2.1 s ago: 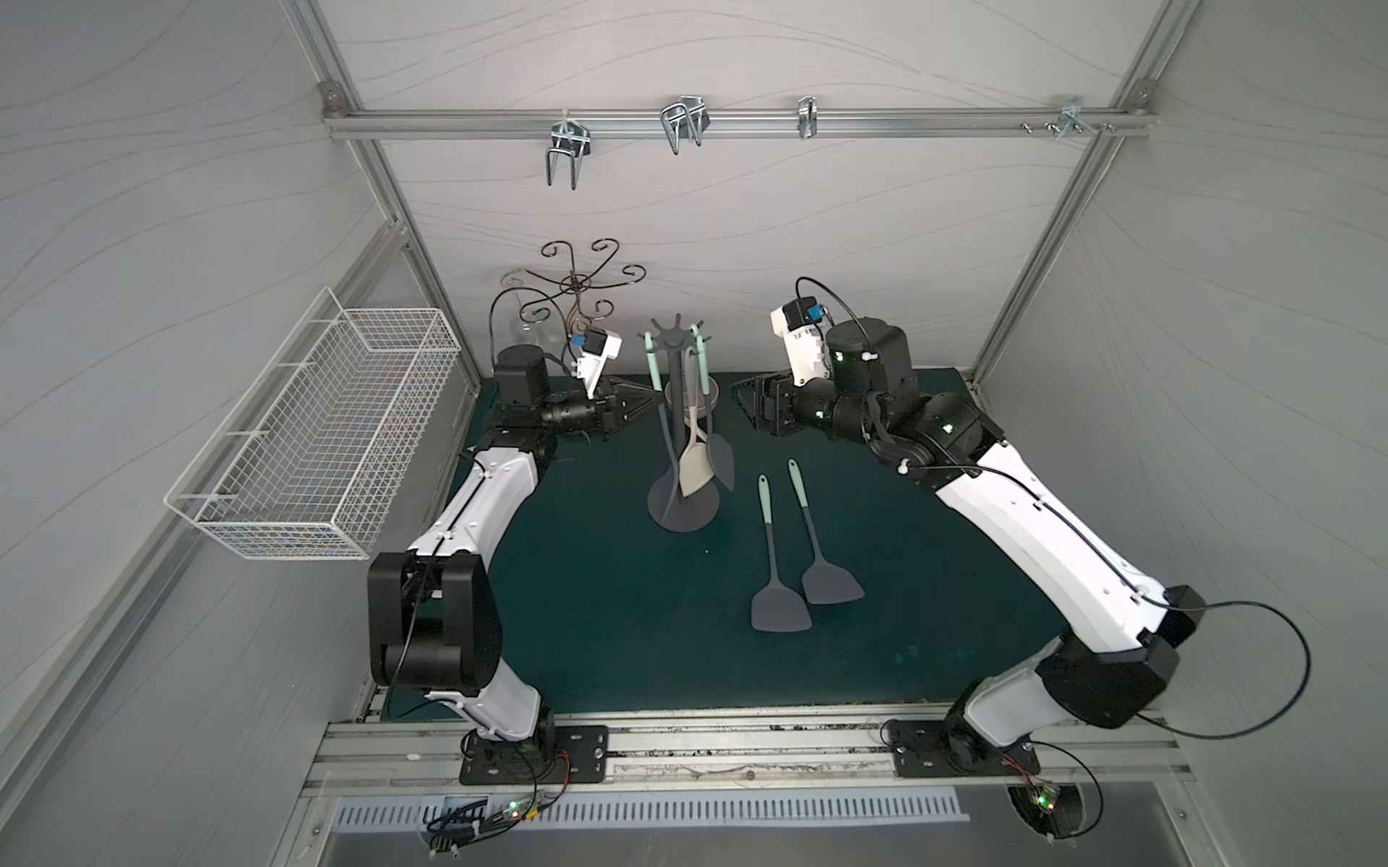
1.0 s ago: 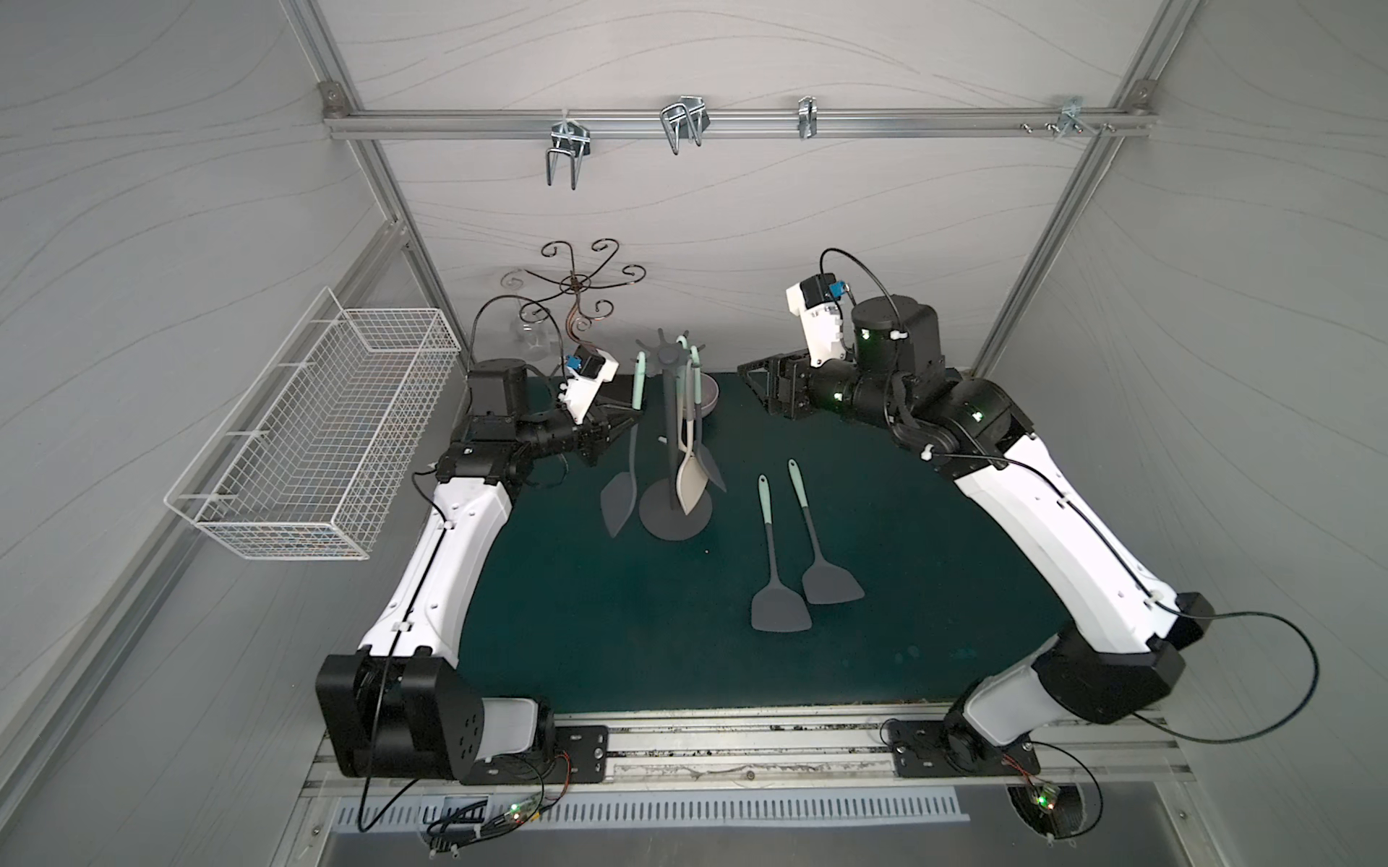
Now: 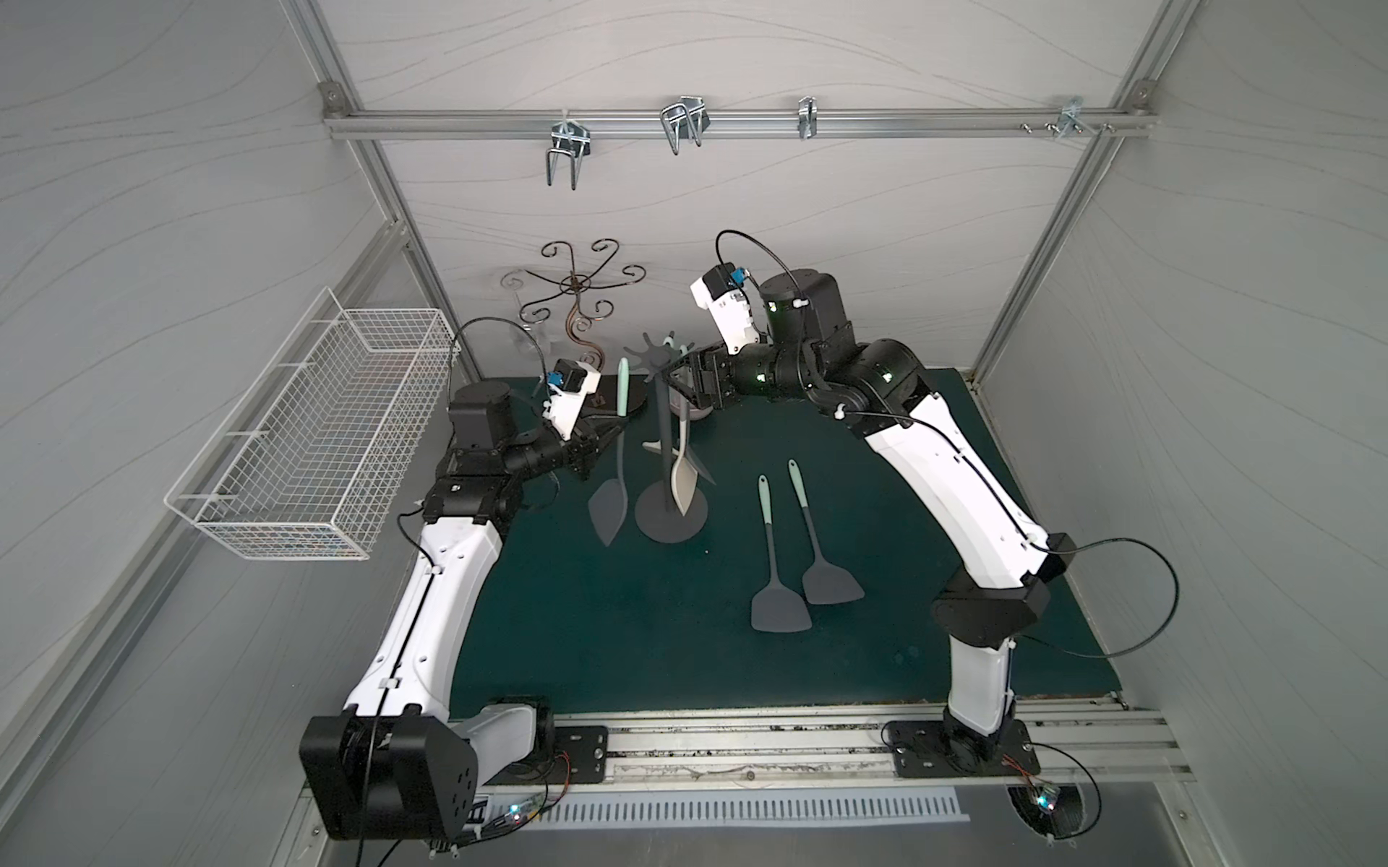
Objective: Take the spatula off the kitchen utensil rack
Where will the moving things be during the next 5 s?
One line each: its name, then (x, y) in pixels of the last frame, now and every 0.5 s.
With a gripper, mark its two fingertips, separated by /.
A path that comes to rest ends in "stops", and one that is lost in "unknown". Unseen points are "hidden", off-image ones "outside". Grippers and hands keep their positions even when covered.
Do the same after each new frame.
gray spatula with mint handle: (616, 460) (612, 465) (626, 508) (664, 547) (740, 562) (810, 540) (885, 514) (887, 538) (881, 538) (870, 533) (870, 531)
robot's left gripper: (622, 416)/(626, 419) (612, 419)/(616, 422) (617, 464)/(622, 467) (664, 501)/(670, 502) (783, 486)/(790, 487) (820, 469)/(827, 470) (873, 455)/(878, 454) (863, 480)/(868, 479) (859, 482)/(864, 481) (853, 483)/(858, 481) (841, 488)/(858, 483)
robot's right gripper: (663, 376)/(693, 362) (678, 378)/(709, 364) (786, 460)/(818, 446) (731, 584)/(757, 555) (902, 507)/(944, 500) (923, 528)/(970, 522) (968, 530)/(1017, 527) (987, 539)/(1036, 535) (953, 547)/(1000, 540) (922, 543)/(968, 535) (916, 540)/(962, 533)

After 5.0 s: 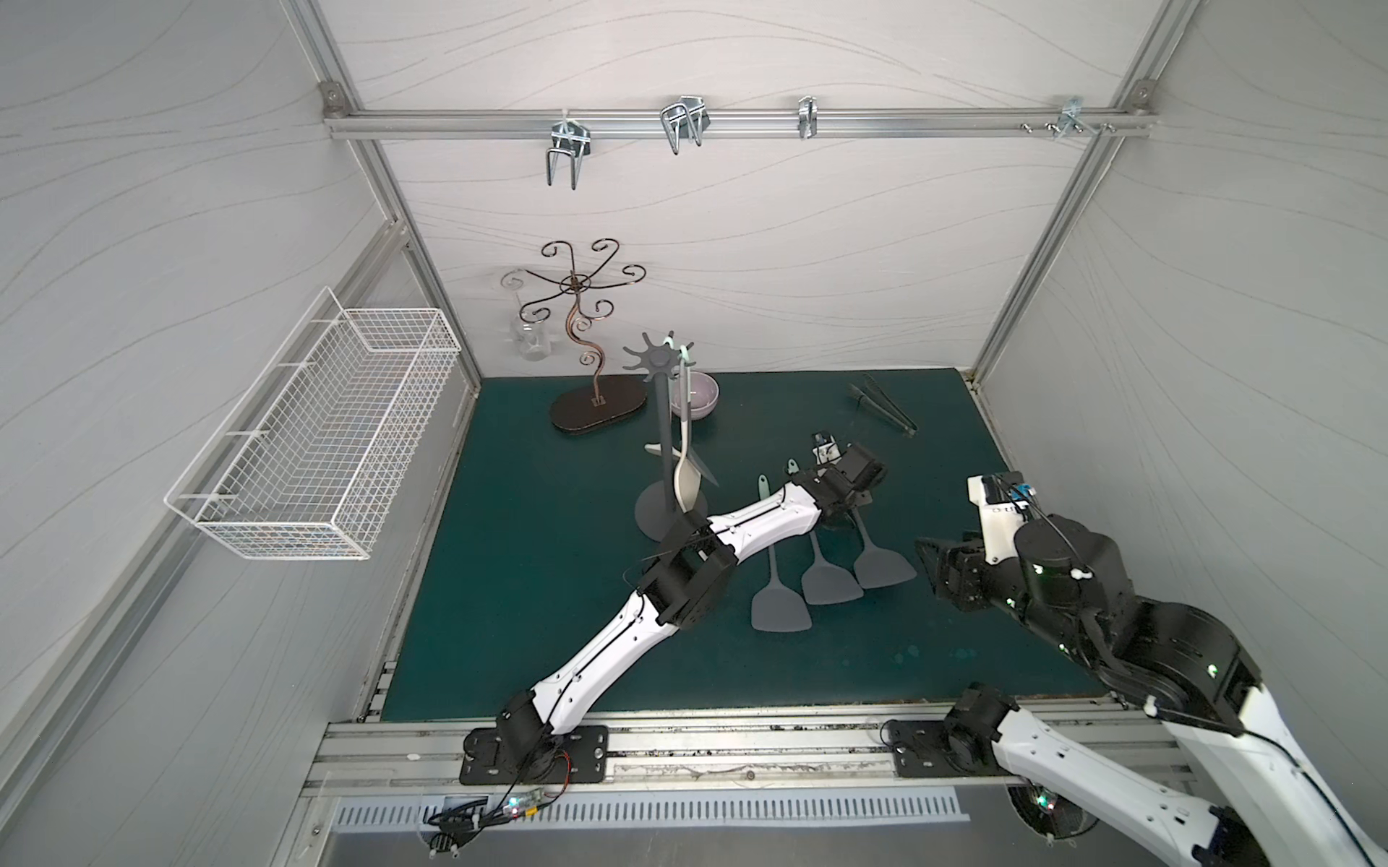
cream spatula with gray handle: (685, 442) (685, 442) (685, 442) (685, 442) (685, 442) (685, 442) (674, 447) (692, 449) (723, 455) stops
robot's left gripper: (841, 487)/(858, 483) (851, 489)/(868, 486) (854, 441)/(884, 442) (652, 382)/(695, 390) (591, 422)/(612, 408) (597, 408)/(616, 396) stops
robot's right gripper: (916, 540)/(962, 533) (911, 538)/(956, 530) (918, 506)/(964, 499) (788, 473)/(822, 460) (669, 439)/(685, 430) (678, 417)/(694, 411) (679, 416)/(683, 414) (688, 425)/(692, 422) (714, 425)/(718, 422) stops

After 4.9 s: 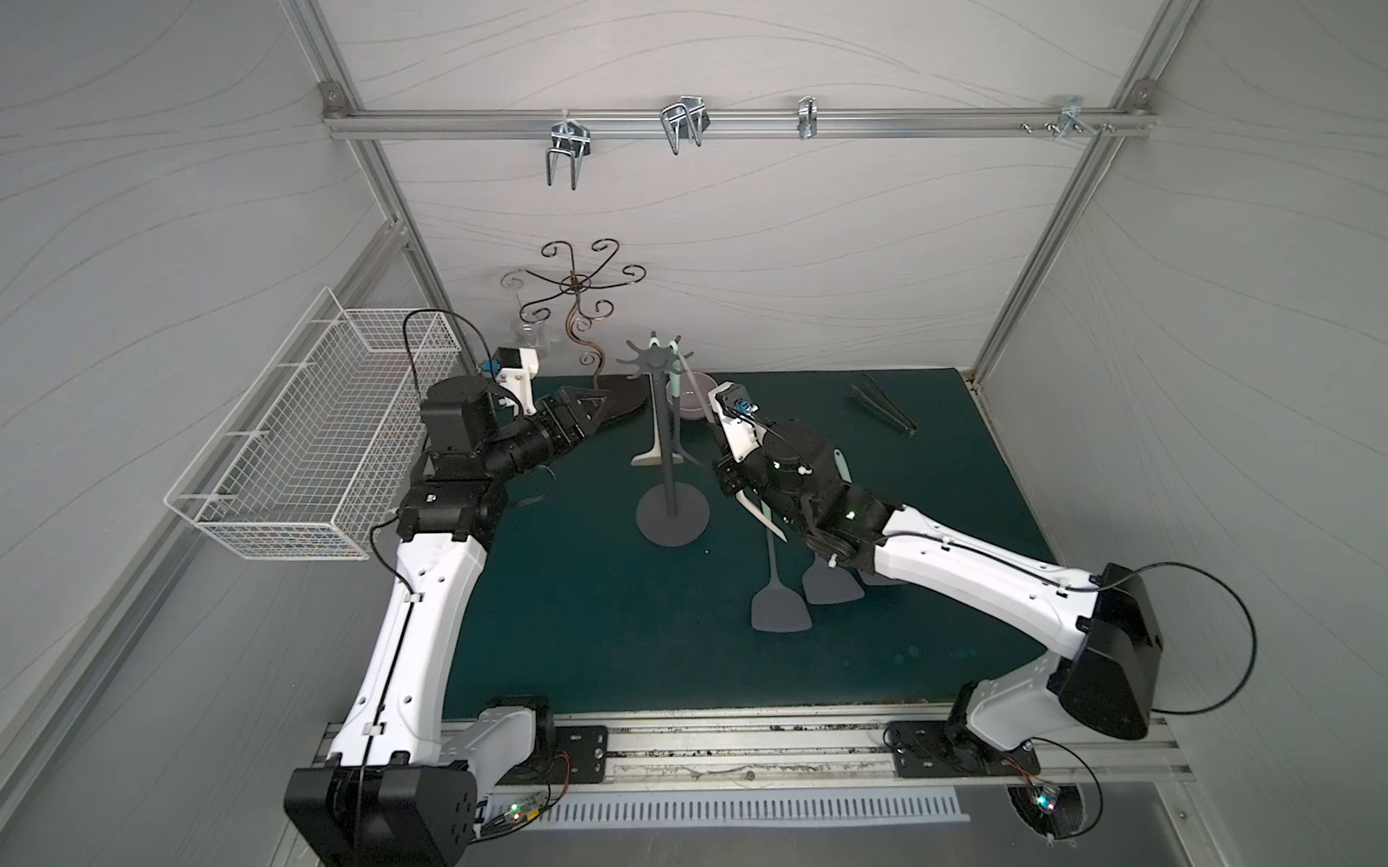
cream spatula with gray handle: (731, 457) (723, 457) (724, 461) (729, 457) (739, 441) (842, 462) (894, 476) (881, 477) (868, 482) (850, 494) (799, 527)
gray spatula with mint handle: (681, 407) (679, 407) (681, 410) (674, 407) (652, 395) (649, 397) (645, 399) stops
gray utensil rack: (666, 449) (664, 451) (644, 447) (631, 442) stops
cream utensil with mint handle: (657, 407) (655, 410) (658, 407) (651, 401) (630, 391) (625, 393) stops
robot's left gripper: (595, 409)/(613, 395) (638, 399)/(655, 386) (655, 373)/(657, 370) (635, 367)/(636, 365) (627, 358)/(627, 356) (616, 363)/(617, 355) (603, 376)/(606, 356) (589, 394)/(593, 357) (579, 413)/(594, 380) (567, 431)/(598, 407) (657, 486)/(692, 488)
robot's right gripper: (711, 424)/(716, 421) (703, 429)/(707, 427) (706, 431)/(710, 428) (708, 429)/(713, 426) (726, 407)/(730, 405) (864, 396)/(868, 395) (882, 423)/(886, 422) (865, 426)/(869, 425) (849, 431)/(852, 430) (822, 454)/(825, 453) (767, 503)/(770, 499)

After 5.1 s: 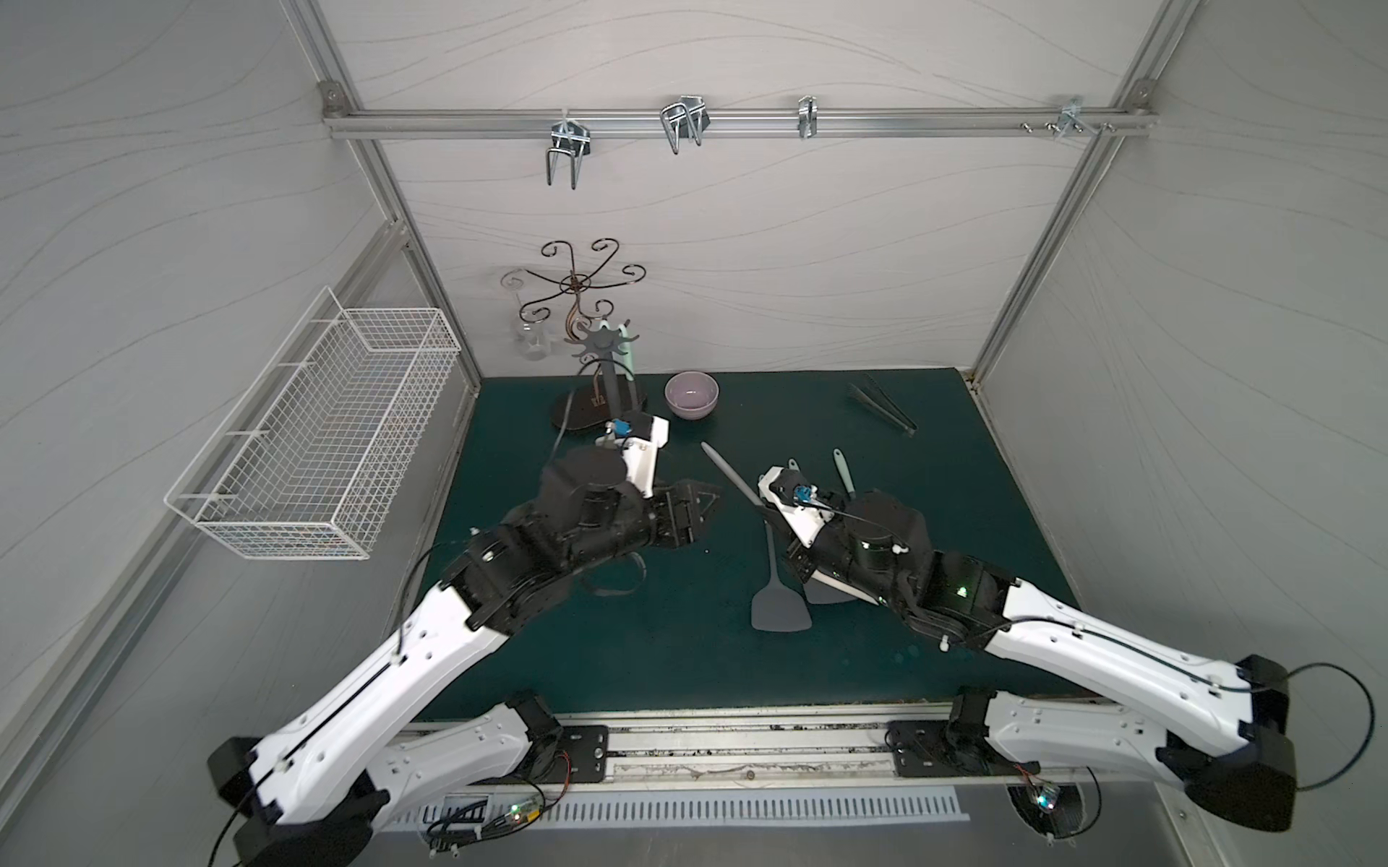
cream spatula with gray handle: (789, 533) (776, 544) (733, 538) (752, 551) (757, 544) (871, 475) (911, 474) (913, 507) (911, 519) stops
robot's left gripper: (693, 487)/(725, 489) (727, 455)/(728, 455) (690, 440)/(693, 441) (706, 447)/(709, 447) (685, 451)/(707, 452) (648, 460)/(689, 471) (675, 508)/(710, 527) (677, 518)/(713, 538) (674, 519)/(711, 540) (672, 519)/(710, 540) (630, 482)/(682, 502)
robot's right gripper: (760, 505)/(763, 501) (751, 513)/(754, 509) (767, 502)/(780, 480) (730, 534)/(740, 520) (734, 521)/(736, 517) (859, 450)/(863, 449) (897, 458)/(900, 457) (897, 494)/(900, 493) (897, 507)/(901, 506) (893, 507)/(909, 504) (867, 444)/(884, 438)

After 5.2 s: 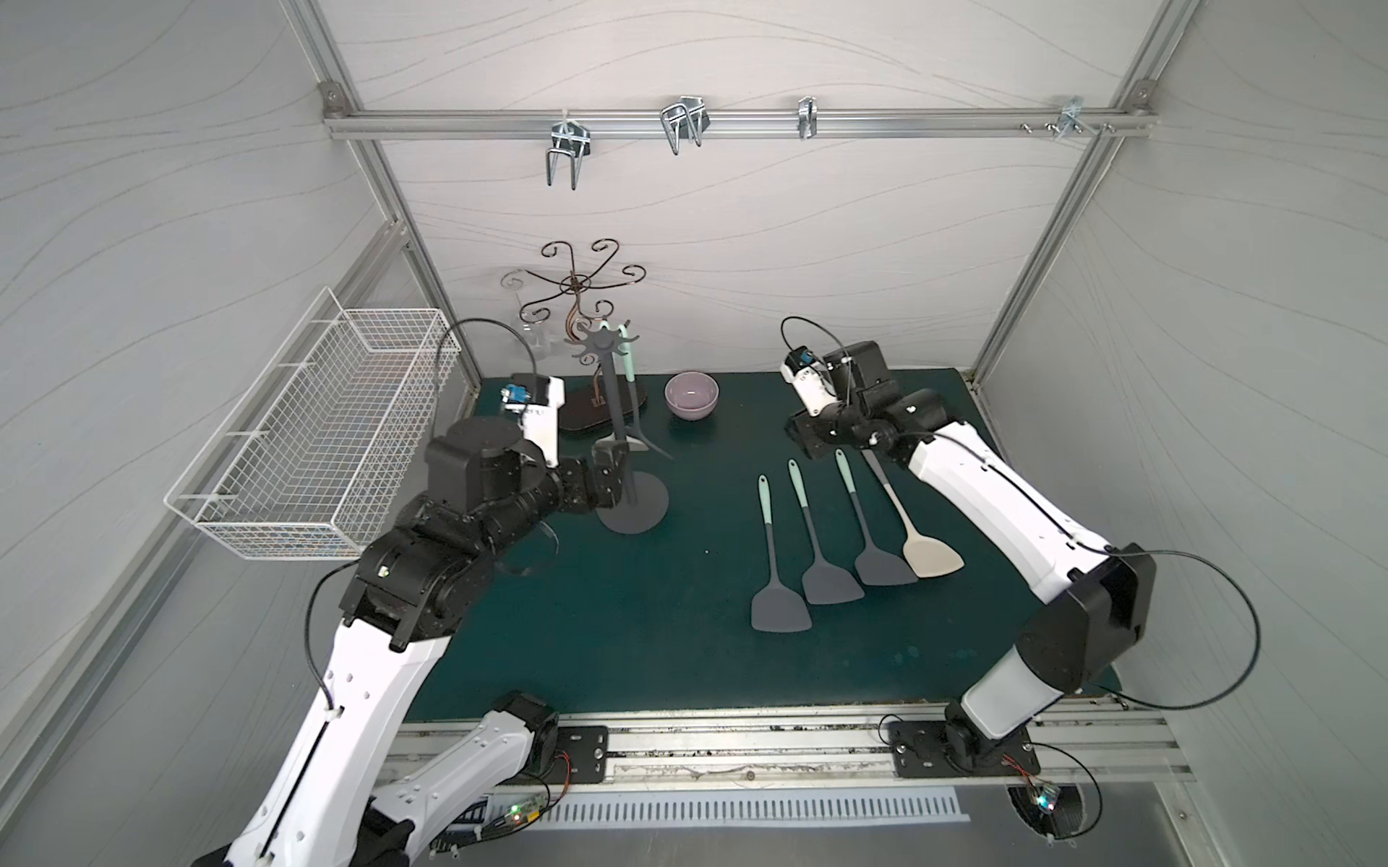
gray spatula with mint handle: (638, 397) (638, 397) (638, 397) (640, 396) (646, 394) (652, 394) (660, 394) (668, 394) (673, 395) stops
gray utensil rack: (620, 438) (620, 438) (620, 438) (620, 438) (620, 438) (624, 436) (632, 430) (641, 424) stops
cream utensil with mint handle: (618, 397) (618, 397) (618, 397) (618, 397) (619, 397) (623, 394) (630, 388) (638, 381) stops
robot's left gripper: (559, 436)/(624, 441) (557, 394)/(586, 377) (561, 380)/(583, 361) (547, 378)/(574, 362) (548, 384)/(575, 368) (552, 385)/(578, 369) (553, 385)/(578, 368) (583, 368)/(599, 351) (612, 331)/(624, 315) (612, 332)/(626, 312) (613, 356)/(625, 339)
robot's right gripper: (784, 428)/(802, 418) (664, 421)/(683, 407) (629, 388)/(646, 375) (618, 389)/(620, 387) (631, 384)/(634, 381) (640, 379)/(643, 377) (672, 365)/(675, 363) (665, 371)/(669, 369) stops

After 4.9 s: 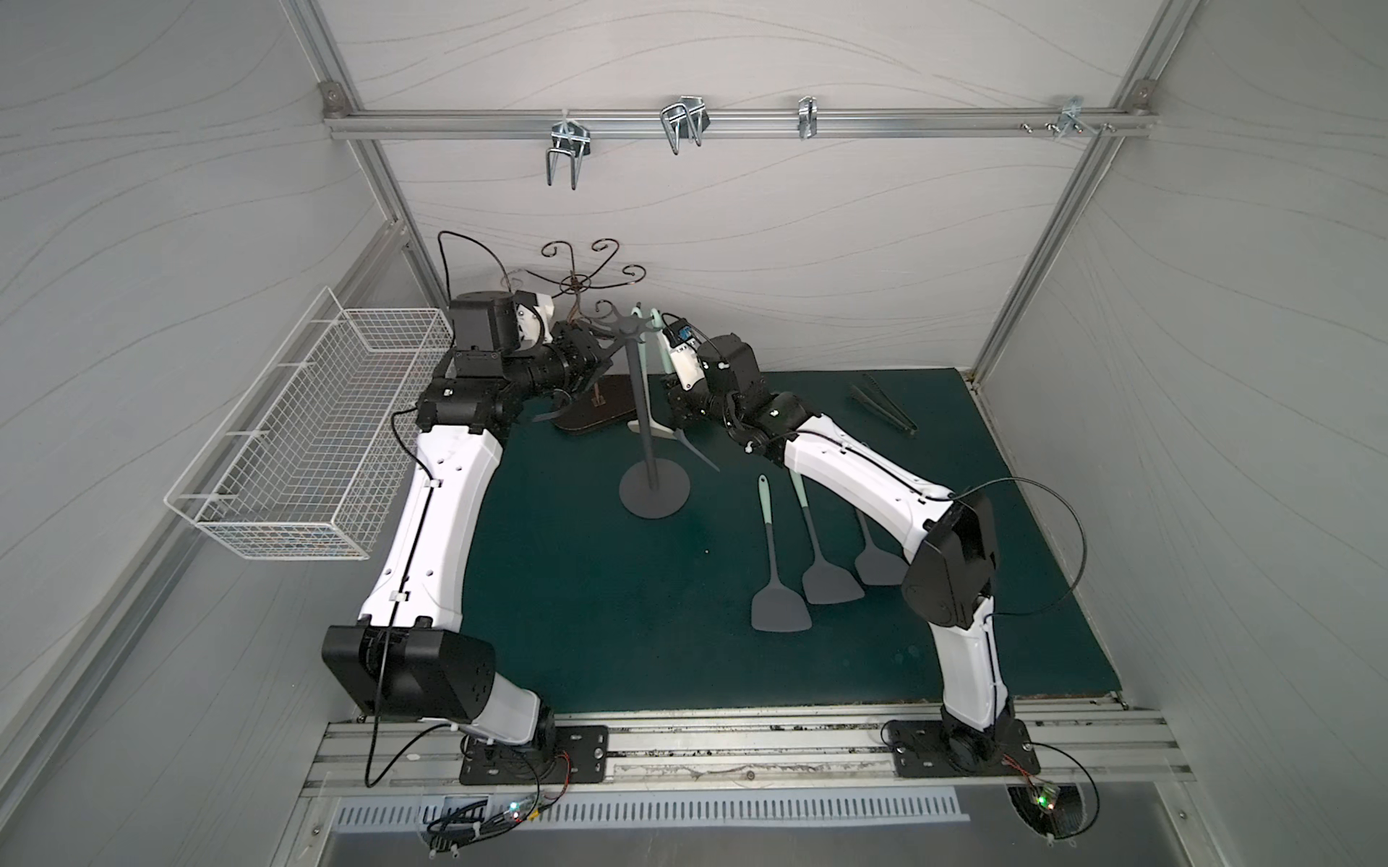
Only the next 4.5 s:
gray spatula with mint handle: (677, 399) (690, 388) (741, 363) (837, 402) (808, 458) (780, 510) (776, 515) (764, 516) (742, 524) (742, 544)
robot's left gripper: (612, 358)/(625, 339) (620, 338)/(620, 338) (603, 343)/(605, 337) (588, 360)/(600, 334) (567, 412)/(601, 402) (739, 460)/(774, 473) (768, 445)/(796, 451) (726, 433)/(732, 434) (749, 444)/(749, 447) (749, 460)/(748, 463)
robot's right gripper: (665, 379)/(669, 377) (680, 370)/(684, 368) (722, 343)/(726, 341) (831, 379)/(835, 377) (804, 460)/(807, 458) (767, 493)/(770, 490) (762, 492)/(766, 489) (792, 482)/(814, 461) (759, 534)/(761, 521) (736, 539)/(741, 523)

